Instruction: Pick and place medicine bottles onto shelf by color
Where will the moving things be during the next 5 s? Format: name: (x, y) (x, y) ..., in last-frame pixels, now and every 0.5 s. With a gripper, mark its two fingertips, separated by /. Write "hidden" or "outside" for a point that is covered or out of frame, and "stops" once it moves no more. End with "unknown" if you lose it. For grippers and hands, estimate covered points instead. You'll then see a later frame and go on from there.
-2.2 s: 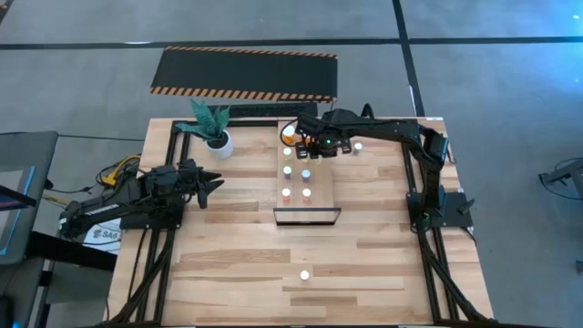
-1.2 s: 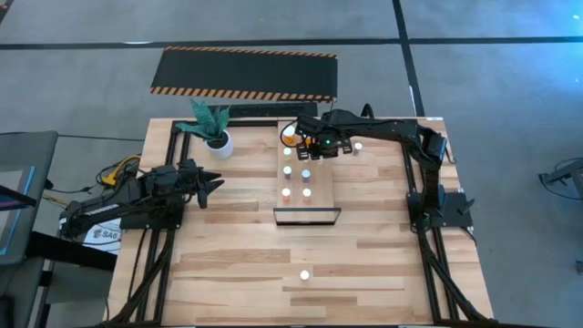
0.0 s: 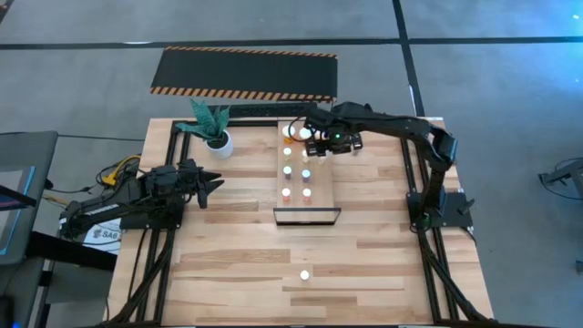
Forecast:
purple medicine bottle with white cap: (357, 149) (357, 149) (357, 149) (357, 149) (357, 149) (357, 149) (355, 151) (351, 158) (346, 165) (341, 173) hidden
robot's right gripper: (322, 155)/(335, 154) (343, 153)/(356, 155) (356, 145)/(368, 151) (352, 142)/(364, 148) (347, 147)/(359, 152) (348, 147)/(359, 151) (349, 151)/(356, 153) (347, 159)/(354, 160) (344, 172)/(351, 173) (338, 174)/(345, 174) (329, 175)/(335, 175)

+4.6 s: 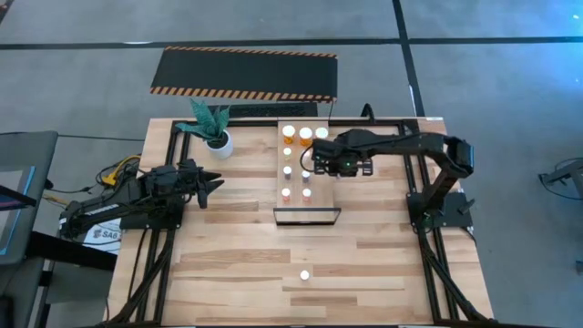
purple medicine bottle with white cap: (340, 174) hidden hidden (322, 178) stops
robot's right gripper: (336, 173)/(343, 173) (328, 175)/(334, 175) (322, 176)/(328, 176) (319, 178)/(326, 177) (319, 178)/(326, 176) (317, 175)/(329, 173) (317, 175)/(332, 173) (327, 169)/(342, 167) (363, 189)/(378, 193) (370, 225)/(386, 228) (352, 254)/(365, 252)

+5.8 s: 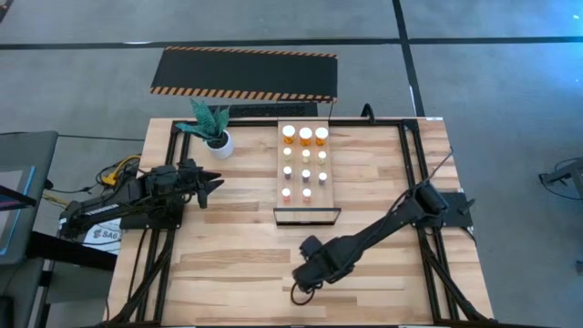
robot's right gripper: (315, 272)/(324, 263) (303, 283)/(312, 269) (299, 285)/(307, 271) (299, 282)/(308, 269) (301, 281)/(310, 270) (290, 261)/(302, 257) (288, 258)/(301, 260) (289, 262)/(300, 265) (291, 264)/(298, 265) (290, 255)/(298, 253) (273, 247)/(279, 241)

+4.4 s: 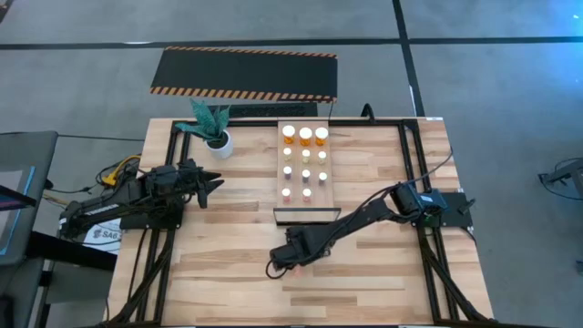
pink medicine bottle with white cap: (297, 268) hidden hidden (284, 248) (294, 241) (297, 239) (298, 236) (298, 235) (297, 236) stops
robot's right gripper: (292, 258)/(300, 256) (275, 247)/(282, 242) (271, 248)/(278, 242) (276, 247)/(282, 241) (287, 240)/(294, 234) (292, 237)/(298, 232) (292, 233)/(298, 228) (292, 232)/(298, 227) (290, 233)/(299, 225) stops

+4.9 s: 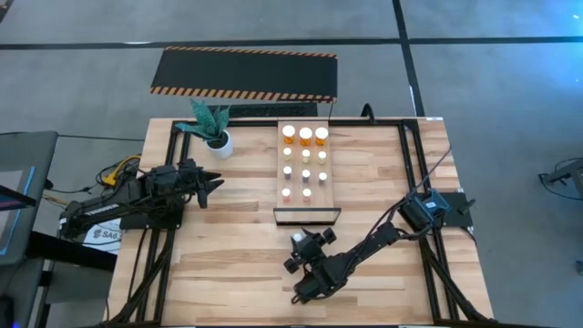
robot's right gripper: (290, 236)/(301, 227) (290, 241)/(305, 230) (295, 250)/(315, 239) (295, 252)/(317, 242) (289, 242)/(310, 232) (286, 235)/(309, 232) (288, 229)/(310, 229) (289, 235)/(309, 235) (292, 237)/(306, 237) (295, 238)/(302, 238) (303, 248)/(311, 247)

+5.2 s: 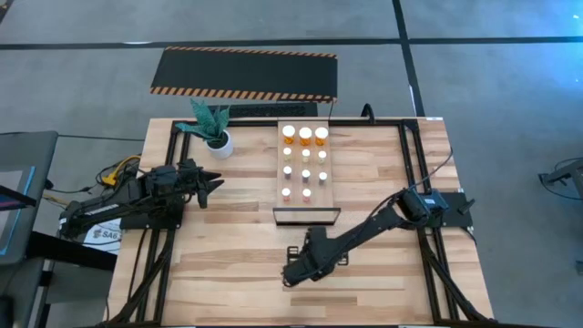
robot's right gripper: (312, 251)/(319, 251) (333, 242)/(341, 243) (359, 227)/(366, 230) (372, 195)/(379, 197) (347, 183)/(354, 185) (328, 186)/(335, 187) (319, 195)/(327, 196) (320, 200)/(328, 200) stops

